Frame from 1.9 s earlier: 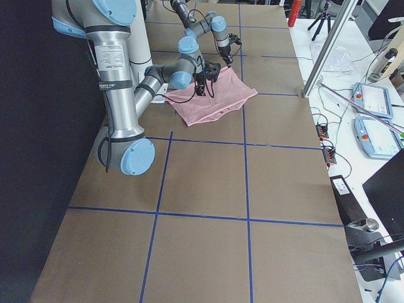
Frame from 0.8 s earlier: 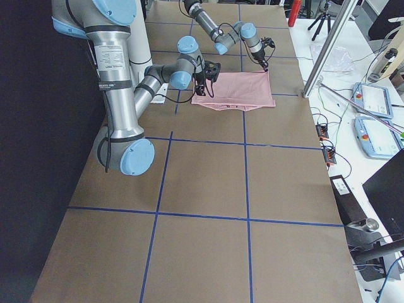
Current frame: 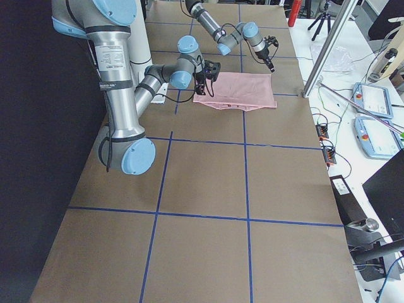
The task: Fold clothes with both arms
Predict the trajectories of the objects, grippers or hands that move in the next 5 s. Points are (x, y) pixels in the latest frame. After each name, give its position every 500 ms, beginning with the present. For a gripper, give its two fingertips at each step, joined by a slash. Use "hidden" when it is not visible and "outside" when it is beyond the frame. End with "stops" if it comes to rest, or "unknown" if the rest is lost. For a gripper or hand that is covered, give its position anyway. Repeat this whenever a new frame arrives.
robot's left gripper: (270, 69)/(272, 72) (262, 58)/(266, 62) (239, 50)/(245, 54) (209, 65)/(217, 70) (197, 68)/(206, 73) (192, 70)/(200, 76) (192, 71)/(199, 76) (195, 73)/(197, 75) (196, 74)/(197, 74) stops
robot's right gripper: (209, 80)/(204, 94) (211, 78)/(207, 92) (213, 86)/(210, 99) (214, 91)/(212, 103) (216, 89)/(213, 101) (216, 86)/(214, 99) (216, 85)/(214, 98) (216, 85)/(214, 98) (216, 85)/(214, 98) (211, 82)/(206, 94) (209, 82)/(201, 92)

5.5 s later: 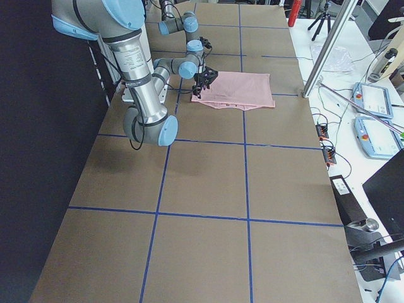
robot's left gripper: (197, 72)/(198, 72) (197, 72)/(197, 72) (197, 72)/(197, 72) (197, 72)/(197, 72) (197, 72)/(197, 72) (197, 72)/(197, 72) (197, 72)/(197, 72) (197, 71)/(197, 72) (195, 68)/(195, 68) (186, 63)/(186, 63) (186, 64)/(186, 64)
robot's right gripper: (208, 89)/(200, 98) (205, 92)/(197, 100) (204, 95)/(197, 103) (204, 96)/(197, 103) (203, 98)/(198, 103) (201, 99)/(201, 100) (202, 98)/(201, 98) (201, 96)/(201, 97) (199, 94)/(198, 94) (191, 88)/(191, 88) (196, 87)/(196, 88)

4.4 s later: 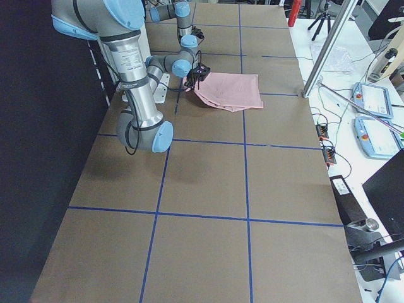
pink cloth garment: (227, 90) (226, 91) (227, 91) (232, 93) (239, 94) (243, 95) stops
robot's left gripper: (188, 64)/(189, 64) (184, 63)/(184, 63) (201, 62)/(201, 62) (211, 67)/(211, 67) (234, 67)/(234, 67) (252, 61)/(256, 63) (252, 57)/(259, 60) (258, 38)/(263, 42) (263, 3)/(263, 9) outside outside
robot's right gripper: (193, 89)/(192, 89) (193, 87)/(192, 87) (210, 91)/(210, 91) (223, 91)/(222, 92) (242, 93)/(242, 94) (259, 93)/(257, 95) (275, 92)/(268, 102) (291, 98)/(286, 110) (296, 134)/(300, 149) (250, 162)/(254, 182) (226, 169)/(227, 189)

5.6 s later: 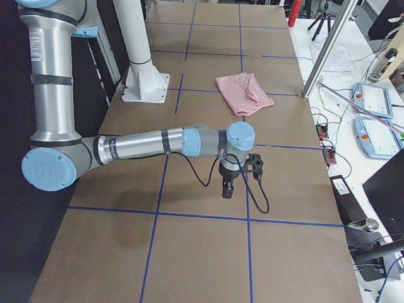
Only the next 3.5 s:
robot's right gripper: (224, 175)/(225, 195) (223, 177)/(223, 197) (218, 185)/(218, 206) (219, 195)/(220, 217) (223, 194)/(223, 216) stops

